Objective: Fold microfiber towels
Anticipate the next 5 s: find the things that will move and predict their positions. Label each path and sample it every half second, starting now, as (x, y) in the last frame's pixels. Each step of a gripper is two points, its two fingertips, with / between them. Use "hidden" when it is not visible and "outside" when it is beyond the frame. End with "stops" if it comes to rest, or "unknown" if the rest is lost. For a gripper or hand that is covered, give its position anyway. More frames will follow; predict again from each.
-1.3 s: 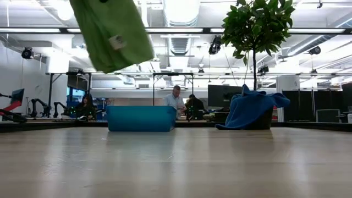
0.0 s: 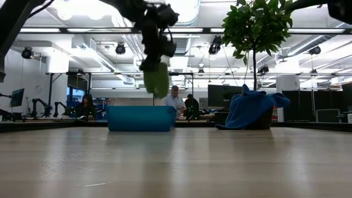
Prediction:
green microfiber towel: (157, 80) (150, 89) (144, 98) (139, 105) hidden hidden hidden hidden hidden hidden hidden
robot's left gripper: (157, 67)/(157, 67) (143, 89)/(143, 89) (137, 99)/(137, 99) (137, 101)/(136, 103) (140, 83)/(136, 92) (143, 79)/(144, 78) (150, 45)/(151, 39) (150, 49)/(150, 41) (147, 56)/(148, 48) (148, 53)/(149, 45) (148, 51)/(149, 42)
robot's right gripper: outside/(283, 14) outside/(285, 13) (279, 3)/(284, 16) (278, 2)/(283, 15) outside/(282, 14) outside/(282, 13) outside/(276, 10) (270, 44)/(281, 52) (256, 67)/(267, 66) (241, 93)/(251, 89) (239, 90)/(240, 90)

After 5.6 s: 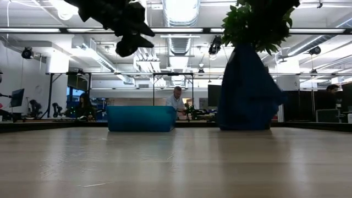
blue microfiber towel: (247, 93) (229, 90) (231, 88) (228, 84) (223, 74) (217, 64) (219, 65) (211, 70) (197, 64) (196, 53) (199, 52)
robot's left gripper: (152, 46)/(153, 37) (183, 21)/(182, 10) (196, 59)/(202, 44) (193, 60)/(203, 51) (195, 61)/(203, 53) (192, 68)/(199, 60) (205, 64)/(207, 62) (161, 47)/(161, 47) (150, 10)/(150, 10) outside outside
robot's right gripper: (241, 48)/(241, 48) (229, 22)/(229, 22) (222, 16)/(222, 16) (217, 10)/(217, 10) outside outside outside (238, 2)/(238, 2) (243, 5)/(243, 5) (241, 11)/(241, 11) (244, 2)/(244, 2)

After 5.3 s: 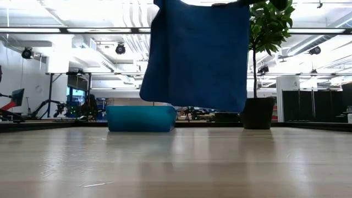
blue microfiber towel: (199, 54) (191, 68) (186, 57) (213, 85) (240, 113) (253, 129) (246, 128) (235, 134) (231, 133) (234, 128) (224, 111)
robot's left gripper: outside (151, 20)/(151, 20) (142, 6)/(142, 6) (96, 46)/(96, 46) (90, 70)/(90, 70) (141, 99)/(141, 99) (83, 154)/(83, 154) (107, 90)/(96, 77) (115, 133)/(79, 119) (114, 181)/(95, 193) (77, 138)/(77, 138)
robot's right gripper: (240, 9)/(240, 9) (239, 20)/(239, 20) (234, 14)/(234, 14) (284, 72)/(283, 72) (341, 105)/(341, 105) outside (351, 90)/(351, 90) (351, 86)/(351, 86) outside outside outside

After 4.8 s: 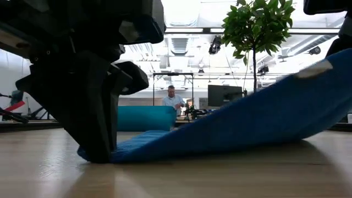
blue microfiber towel: (234, 121) (216, 104) (221, 118) (228, 124) (232, 132) (220, 137) (225, 140) stops
robot's left gripper: (89, 177)/(89, 178) (41, 69)/(41, 69) (92, 87)/(92, 87) (130, 93)/(130, 93) (142, 110)/(142, 110) (151, 116)/(150, 116) (142, 118)/(140, 118) (149, 104)/(153, 96) (160, 91)/(165, 82) (158, 86)/(162, 75) (164, 89)/(167, 85)
robot's right gripper: outside outside outside (333, 104)/(333, 104) (314, 109)/(314, 109) (308, 116)/(310, 118) (280, 71)/(282, 81) (320, 52)/(318, 63) (305, 37)/(306, 48) (294, 17)/(294, 29) (293, 76)/(296, 87)

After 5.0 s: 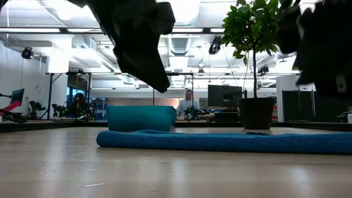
blue microfiber towel: (227, 141) (227, 141) (204, 141) (190, 140) (192, 141) (168, 151) (151, 158) (141, 161) (158, 165) (173, 166) (173, 166)
robot's left gripper: (164, 89)/(167, 85) (135, 118)/(135, 117) (129, 125)/(129, 125) (130, 112)/(130, 112) (131, 130)/(131, 130) (122, 160)/(122, 160) (148, 113)/(148, 113) (126, 146)/(126, 146) (117, 145)/(117, 145) (65, 63)/(65, 63) outside
robot's right gripper: (293, 76)/(296, 87) (299, 140)/(301, 141) (266, 145)/(268, 145) (220, 103)/(222, 103) (255, 126)/(257, 127) (247, 146)/(249, 147) (235, 111)/(236, 113) (253, 151)/(255, 152) (219, 144)/(221, 144) (235, 118)/(236, 119) (273, 117)/(273, 119)

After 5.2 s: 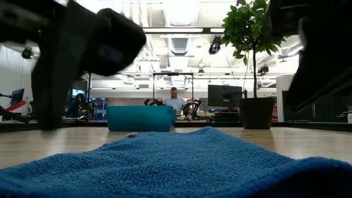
blue microfiber towel: (173, 166) (179, 166) (189, 164) (190, 160) (182, 156) (175, 152) (169, 130) (164, 108) (153, 92) (126, 106) (117, 125)
robot's left gripper: (40, 104)/outside outside (66, 159)/(65, 159) (78, 112)/(78, 112) (85, 99)/(85, 99) (85, 96)/(85, 96) (73, 98)/(73, 98) outside outside (1, 17)/(1, 17) (56, 81)/(56, 81)
robot's right gripper: (283, 116)/(284, 118) (337, 98)/(336, 102) outside/(350, 5) outside/(343, 33) outside/(272, 59) outside/(297, 127) outside outside outside (208, 17)/(208, 17) (200, 89)/(200, 89)

